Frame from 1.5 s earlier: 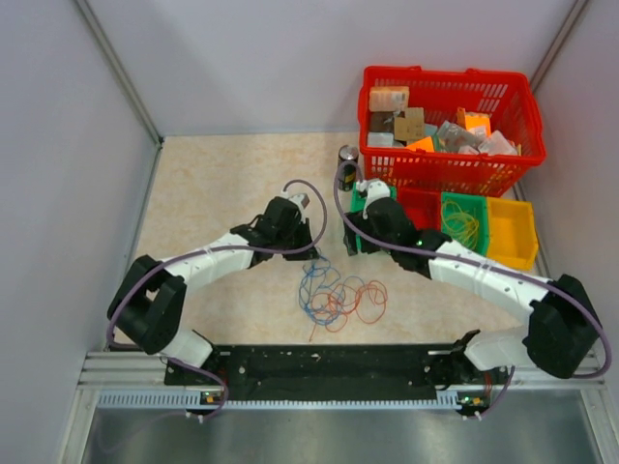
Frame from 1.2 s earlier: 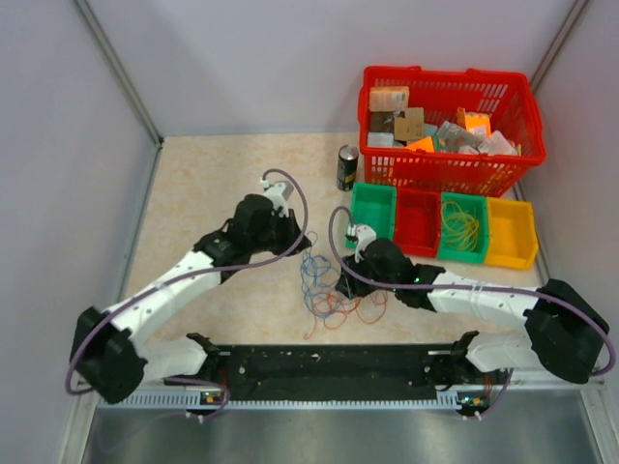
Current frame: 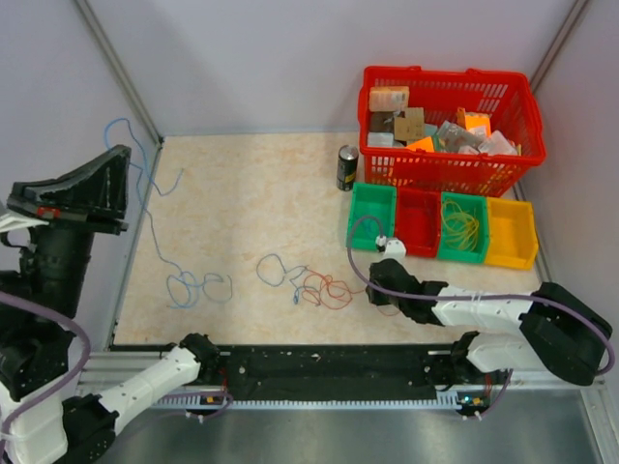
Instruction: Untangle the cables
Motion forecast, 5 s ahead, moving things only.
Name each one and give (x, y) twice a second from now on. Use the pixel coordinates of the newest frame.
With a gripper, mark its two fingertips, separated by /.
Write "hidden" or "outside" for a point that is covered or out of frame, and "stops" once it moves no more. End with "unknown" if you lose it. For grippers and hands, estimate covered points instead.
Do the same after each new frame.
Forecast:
blue cable: (174, 246) (183, 255) (192, 263) (197, 268) stops
blue cable: (284, 274) (295, 271) (305, 269) (311, 266) (311, 264) (310, 262) (310, 260) (310, 259) (310, 258) (310, 259) (307, 254)
orange cable: (372, 297) (378, 296) (383, 295) stops
robot's left gripper: (125, 143)/(125, 143) (194, 137)/(194, 137) (306, 231)/(306, 231) (316, 244)/(316, 244) (311, 229)/(311, 229) stops
robot's right gripper: (367, 288)/(371, 288) (352, 285)/(374, 278) (319, 255)/(339, 233) (325, 264)/(337, 235) (303, 248)/(324, 223) (302, 238)/(313, 227) (302, 233)/(323, 217) (299, 240)/(318, 223) (309, 255)/(335, 229) (293, 234)/(322, 213) (302, 226)/(302, 225)

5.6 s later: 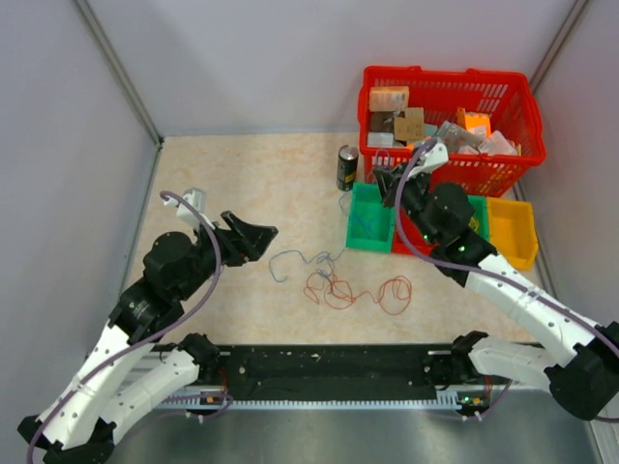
blue cable: (354, 215) (354, 203) (354, 217) (361, 228) (373, 230) (364, 207) (364, 213) (361, 219) (365, 223) (368, 232) (368, 231)
blue cable: (304, 264) (341, 245) (340, 257) (330, 273) (313, 290) (307, 291) (303, 284) (296, 280) stops
orange cable: (331, 290) (337, 286) (337, 288) (335, 291) (330, 297) (321, 305) (317, 301) stops
orange cable: (386, 294) (386, 294) (386, 294) (386, 294) (384, 295) (371, 298) (357, 298) stops
robot's left gripper: (254, 232)/(275, 228) (295, 251)/(317, 246) (313, 277)/(330, 270) (320, 270)/(333, 269) (326, 277)/(326, 277) (310, 277)/(310, 277) (304, 270)/(304, 270) (269, 259)/(291, 254) (212, 265)/(232, 243) (198, 275)/(215, 250) (206, 277)/(217, 263)
robot's right gripper: (375, 168)/(375, 168) (372, 150)/(373, 150) (363, 181)/(363, 181) (367, 188)/(367, 188) (391, 179)/(391, 179) (365, 154)/(366, 154) (372, 168)/(372, 168) (373, 195)/(373, 195) (379, 210)/(379, 210) (365, 221)/(384, 216) (364, 207)/(392, 201)

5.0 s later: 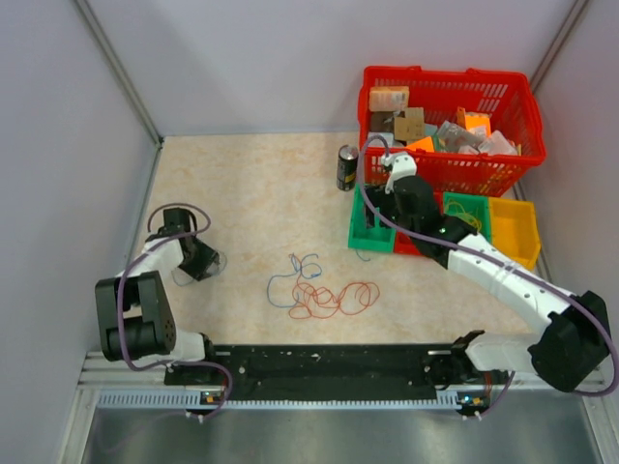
blue cable: (199, 268) (255, 260) (310, 253) (329, 254) (335, 256) (340, 248) (369, 214) stops
robot's left gripper: (209, 274)/(217, 264) (259, 243)/(259, 243) (312, 251)/(312, 251) (330, 260)/(330, 260) (333, 261)/(333, 261) (325, 265)/(329, 268) (300, 257)/(316, 265) (297, 261)/(313, 268) (298, 266)/(315, 270) stops
robot's right gripper: (364, 209)/(391, 202) (340, 237)/(363, 227) (328, 239)/(344, 229) (338, 235)/(345, 251) (340, 241)/(339, 247) (335, 237)/(335, 237) (369, 190)/(369, 190) (370, 201)/(370, 201) (370, 211)/(373, 211) (358, 234)/(379, 230) (362, 254)/(367, 252)

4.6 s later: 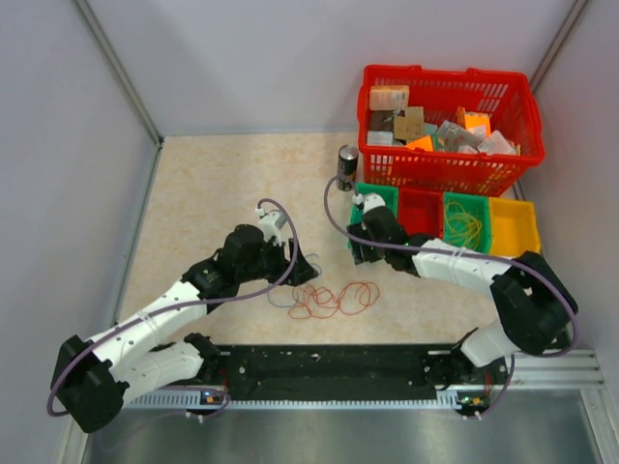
blue cable: (368, 231) (368, 231) hidden hidden (372, 218) stops
blue cable: (295, 278) (295, 278) (295, 278) (295, 278) (293, 277) (288, 270) (305, 263) (320, 260) (318, 282) (327, 268) (344, 246)
robot's left gripper: (298, 270)/(316, 273) (298, 271)/(316, 274) (296, 271)/(315, 273) (284, 279)/(303, 279) (295, 268)/(305, 269) (286, 250)/(286, 250) (262, 209)/(262, 209) (322, 263)/(322, 263) (323, 285)/(323, 285) (322, 265)/(327, 280) (283, 253)/(305, 258)
robot's right gripper: (354, 251)/(373, 245) (364, 254)/(365, 253) (368, 208)/(368, 208) (350, 229)/(375, 221) (352, 279)/(373, 273) (342, 301)/(350, 299) (333, 282)/(353, 275) (333, 263)/(344, 243) (329, 272)/(329, 266) (334, 258)/(334, 257) (380, 205)/(381, 205)

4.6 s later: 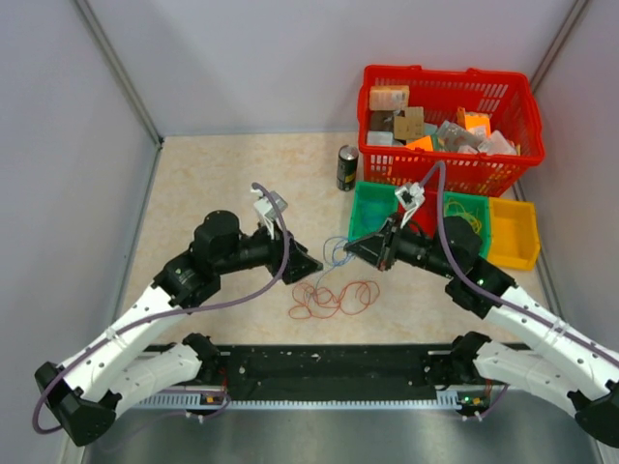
blue cable: (333, 258) (348, 242) (364, 226) (372, 216) stops
orange cable: (315, 301) (315, 301) (315, 301) (317, 295) (322, 269) (320, 251) (308, 241) (296, 233) (286, 229) (275, 225) (302, 253)
orange cable: (355, 298) (355, 298) (355, 298) (352, 295) (340, 283) (334, 273) (332, 269) (332, 267) (337, 269) (341, 271) (342, 271)
robot's left gripper: (308, 250)/(321, 264) (285, 263)/(306, 267) (295, 299)/(314, 301) (312, 301)/(312, 301) (317, 276)/(317, 276) (316, 256)/(316, 256) (313, 250)/(313, 250) (259, 226)/(259, 226) (218, 219)/(218, 219) (263, 227)/(263, 227) (338, 274)/(338, 274)
robot's right gripper: (346, 245)/(346, 244) (389, 193)/(389, 193) (374, 211)/(374, 211) (352, 218)/(380, 210) (345, 298)/(365, 288) (331, 280)/(345, 265) (325, 270)/(328, 267) (384, 258)/(384, 258) (407, 256)/(407, 256) (342, 298)/(363, 287) (356, 269)/(376, 247)

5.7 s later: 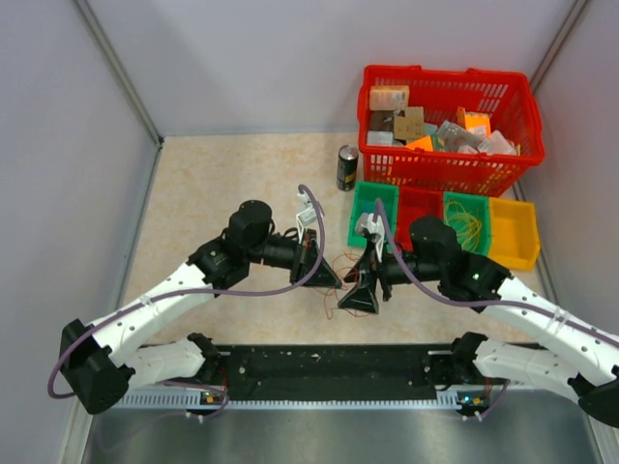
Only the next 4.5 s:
orange cable: (341, 293) (342, 290) (402, 258) (474, 230) (506, 239) stops
orange cable: (343, 271) (343, 271) (343, 271) (343, 271) (343, 271) (343, 271) (343, 271) (341, 271) (333, 265) (320, 263)
robot's left gripper: (341, 284)/(341, 284) (343, 278)/(343, 278) (300, 243)/(320, 252) (292, 252)/(312, 263) (286, 254)/(307, 266) (296, 264)/(316, 275) (305, 272)/(323, 278) (293, 263)/(312, 266) (288, 261)/(307, 264) (265, 259)/(285, 259)
robot's right gripper: (338, 304)/(343, 280) (339, 285)/(340, 285) (388, 247)/(388, 247) (522, 212)/(523, 212) (533, 226)/(533, 227) (508, 210)/(528, 231) (362, 287)/(384, 279) (349, 288)/(375, 275) (338, 268)/(364, 255) (329, 265)/(332, 263)

